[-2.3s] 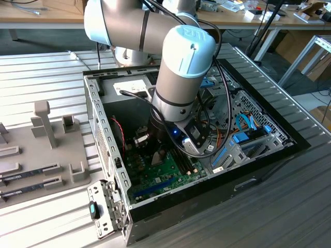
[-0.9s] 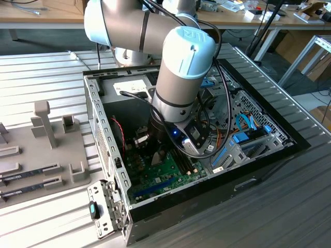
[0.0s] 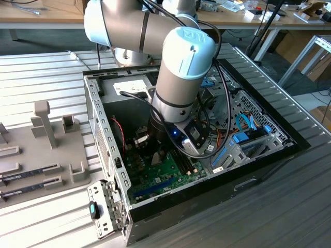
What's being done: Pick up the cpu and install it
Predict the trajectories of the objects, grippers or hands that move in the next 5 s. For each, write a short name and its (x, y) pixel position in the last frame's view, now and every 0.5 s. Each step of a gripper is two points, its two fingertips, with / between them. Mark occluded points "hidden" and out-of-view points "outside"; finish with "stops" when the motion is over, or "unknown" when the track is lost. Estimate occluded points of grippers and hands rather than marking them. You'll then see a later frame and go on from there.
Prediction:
gripper: (161, 158)/(149, 161) (162, 158)/(148, 162) (163, 157)/(147, 161) (164, 153)/(148, 157) (160, 153)/(153, 155) (159, 152)/(159, 152) (163, 150)/(163, 150) (166, 147)/(165, 147) (168, 142)/(168, 142) (170, 139)/(170, 139) (170, 138)/(170, 138)

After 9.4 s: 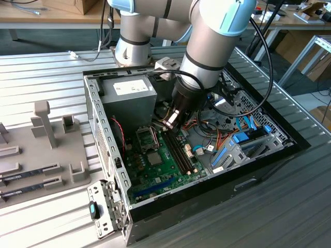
gripper: (174, 135)/(174, 135) (174, 134)/(173, 135) (172, 132)/(172, 132) (170, 130)/(170, 130) (169, 131)/(168, 131) (166, 126)/(166, 127) (165, 126)/(165, 126) (163, 123)/(163, 123) (162, 121)/(162, 121) (162, 122)/(161, 122) (161, 124)/(161, 124)

